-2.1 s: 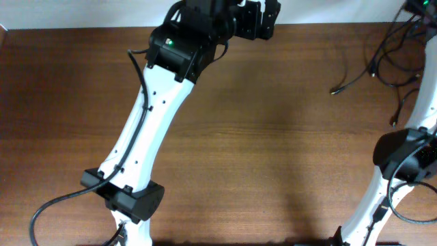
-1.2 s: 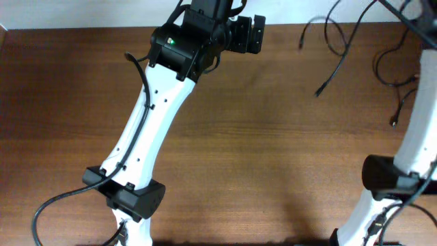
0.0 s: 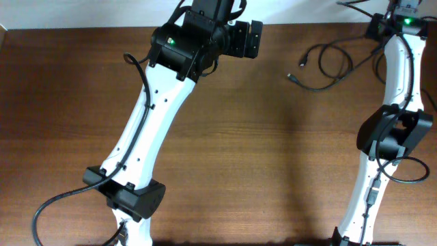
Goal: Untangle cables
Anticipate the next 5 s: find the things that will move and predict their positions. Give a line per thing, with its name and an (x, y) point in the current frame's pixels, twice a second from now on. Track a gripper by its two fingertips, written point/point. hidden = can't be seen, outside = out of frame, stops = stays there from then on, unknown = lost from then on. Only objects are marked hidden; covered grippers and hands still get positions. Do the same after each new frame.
long black cable: (336, 63) (344, 63) (344, 63) (344, 63) (344, 63) (344, 63) (344, 63) (345, 65) stops
short black cable: (412, 101) (412, 101) (412, 101) (412, 101) (413, 97) (413, 93) (414, 89) (417, 92) (419, 95) (402, 85) (363, 60)
robot's left gripper: (217, 28)/(256, 35) (214, 30)/(254, 36) (212, 29)/(252, 35) (210, 31)/(249, 37) (207, 34)/(247, 40) (207, 36)/(246, 42) stops
robot's right gripper: (370, 27)/(394, 34) outside outside outside outside outside outside (428, 53)/(428, 53) outside outside (394, 17)/(394, 17)

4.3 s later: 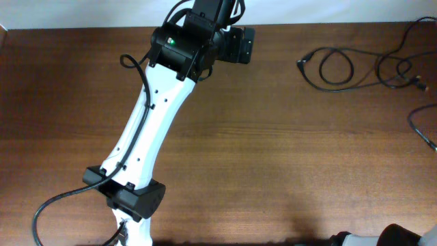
short black cable: (421, 97) (381, 72) (342, 47) (348, 37) (384, 38) (407, 64) (405, 68) (404, 50) (421, 86) (416, 101) (409, 106)
robot's right gripper: outside (429, 40)/(429, 40) outside (436, 21)/(436, 21) outside outside outside outside outside outside outside

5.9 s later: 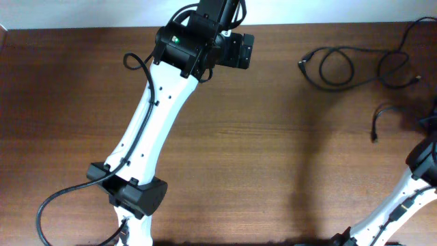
short black cable: (397, 116) (404, 120) stops
robot's left gripper: (206, 44)/(245, 50) (207, 45)/(245, 52) (208, 43)/(246, 49) (212, 29)/(251, 35) (211, 34)/(249, 40) (208, 43)/(246, 49) (207, 44)/(245, 51) (207, 46)/(245, 52) (207, 46)/(245, 52) (206, 48)/(244, 55) (223, 3)/(263, 13)
robot's right gripper: outside outside (413, 24)/outside outside outside (404, 86)/outside (370, 129)/(402, 152) (374, 150)/(396, 178) (359, 150)/(384, 175) stops

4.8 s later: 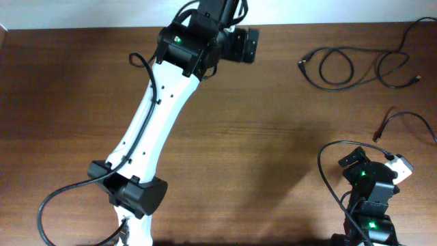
robot's left gripper: (213, 37)/(251, 43) outside/(265, 10) (190, 57)/(231, 72) (149, 114)/(188, 125) (120, 132)/(161, 140) (112, 139)/(154, 144) (123, 149)/(160, 152) stops

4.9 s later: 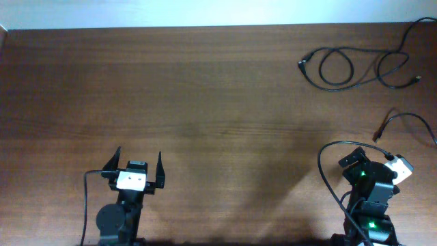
robot's right gripper: (359, 150)/(384, 175) (363, 148)/(389, 172) (352, 138)/(378, 150) (325, 146)/(362, 149) stops

